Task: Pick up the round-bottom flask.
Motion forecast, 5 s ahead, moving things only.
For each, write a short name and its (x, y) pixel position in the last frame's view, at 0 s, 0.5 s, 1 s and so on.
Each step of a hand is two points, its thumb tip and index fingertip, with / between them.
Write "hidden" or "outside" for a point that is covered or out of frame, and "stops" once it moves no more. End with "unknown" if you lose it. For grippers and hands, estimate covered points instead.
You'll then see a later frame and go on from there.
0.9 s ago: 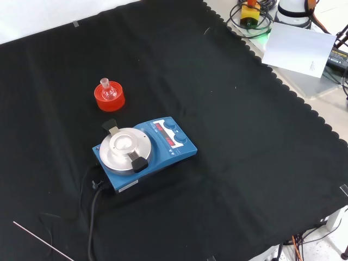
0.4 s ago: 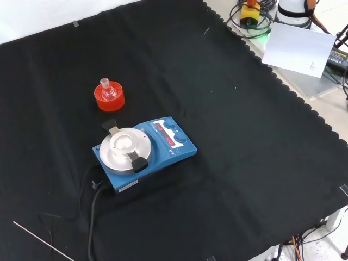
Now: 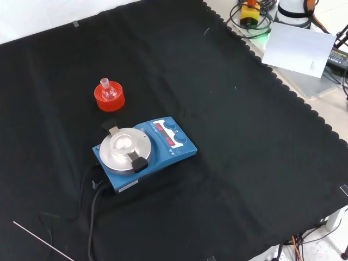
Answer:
white five-fingered robot hand: outside outside outside (113, 19)/(82, 9) (114, 42)/(83, 34) (109, 55)/(81, 50) (110, 65)/(83, 60) (114, 75)/(87, 70) (116, 80)/(90, 76) (116, 83)/(93, 80) (115, 85)/(94, 82)

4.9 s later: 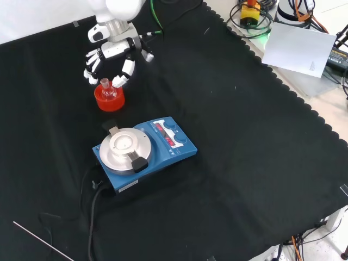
white five-fingered robot hand: (115, 85)/(94, 82) (113, 86)/(92, 83) (113, 88)/(93, 84) (111, 85)/(94, 82) (110, 84)/(96, 82) (109, 84)/(99, 82) (108, 84)/(102, 83) (110, 82)/(98, 79) stops

